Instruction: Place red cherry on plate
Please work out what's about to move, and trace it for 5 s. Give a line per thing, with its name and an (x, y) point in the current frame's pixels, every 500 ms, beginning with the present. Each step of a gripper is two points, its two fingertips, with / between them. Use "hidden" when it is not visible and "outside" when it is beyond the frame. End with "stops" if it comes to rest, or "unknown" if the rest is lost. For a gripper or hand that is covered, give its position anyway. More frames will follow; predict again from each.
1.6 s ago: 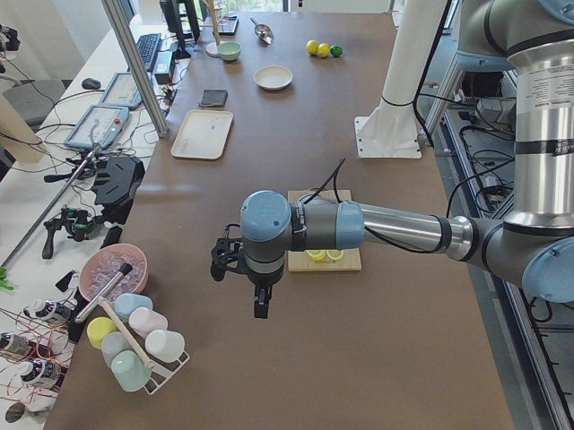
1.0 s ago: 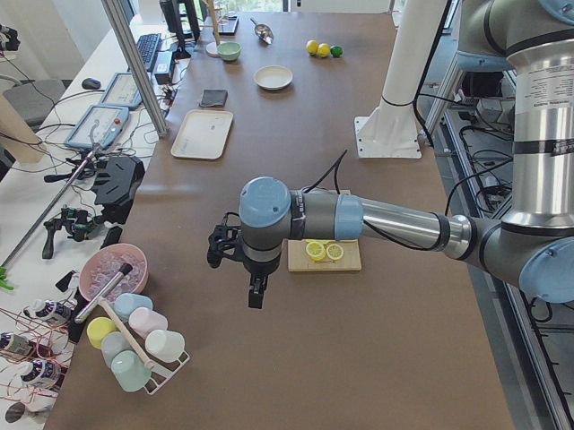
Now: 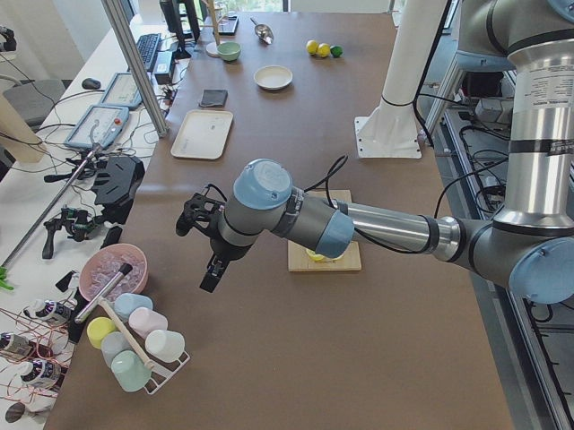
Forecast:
cream round plate: (273, 77) (273, 77) (273, 77) (272, 78) (272, 80) (270, 88) (265, 105) (279, 128) (285, 138) (286, 141) (286, 142)
robot's left gripper: (206, 285)/(223, 253) (209, 278)/(227, 249) (211, 275)/(229, 246) (212, 275)/(230, 246) (212, 274)/(229, 246) (211, 273)/(229, 245) (211, 273)/(228, 244) (212, 271)/(229, 242) (213, 271)/(230, 242) (217, 263)/(232, 233) (239, 221)/(246, 192)
robot's right gripper: outside (275, 24)/(273, 17) (275, 60)/(275, 53) (277, 70)/(278, 64) (276, 72)/(277, 70) (271, 74)/(271, 74) (270, 95)/(270, 95) (285, 120)/(285, 120) (290, 127)/(290, 127) (284, 124)/(287, 119) (268, 93)/(272, 85)

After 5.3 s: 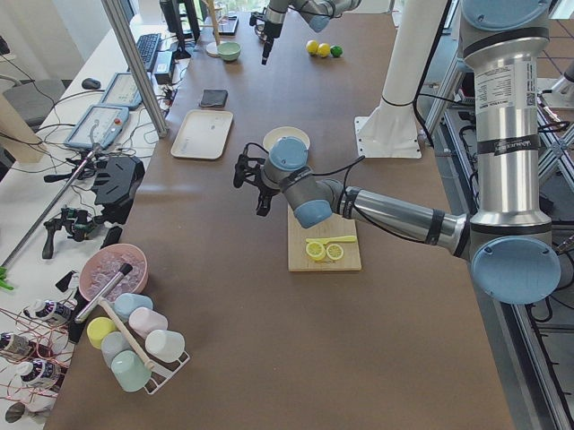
pair of dark red cherries: hidden (314, 208) (314, 208) (314, 208) (314, 208) (313, 207) (312, 206) (303, 183) (291, 153) (287, 148) (284, 147)
robot's left gripper: (259, 210)/(264, 184) (289, 205)/(294, 182) (308, 208)/(312, 191) (316, 209)/(319, 199) (320, 210)/(322, 202) (320, 211)/(322, 204) (320, 206)/(320, 205) (313, 184)/(313, 183) (298, 150)/(298, 149) (285, 133)/(285, 132) (283, 140)/(285, 124)
robot's right gripper: (264, 66)/(266, 58) (267, 38)/(267, 29) (270, 30)/(270, 21) (271, 30)/(271, 21) (271, 30)/(271, 21) (271, 30)/(271, 21) (271, 29)/(270, 20) stops

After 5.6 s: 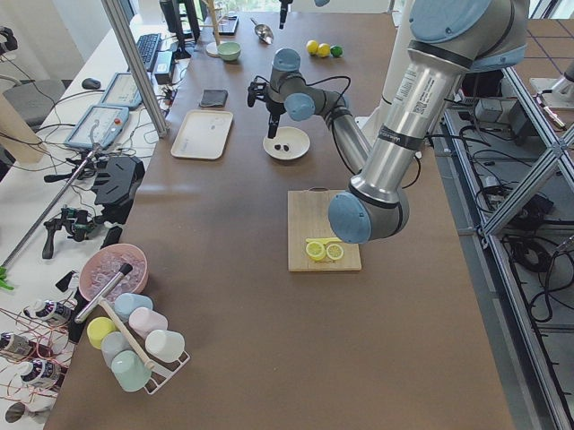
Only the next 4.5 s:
robot's left gripper: (271, 139)/(274, 121) (239, 186)/(249, 166) (235, 266)/(247, 240) (261, 308)/(266, 275) (272, 318)/(276, 284) stops
robot's right gripper: (281, 28)/(281, 19) (287, 19)/(285, 10) (292, 5)/outside (296, 2)/outside (297, 3)/outside (297, 4)/outside stops

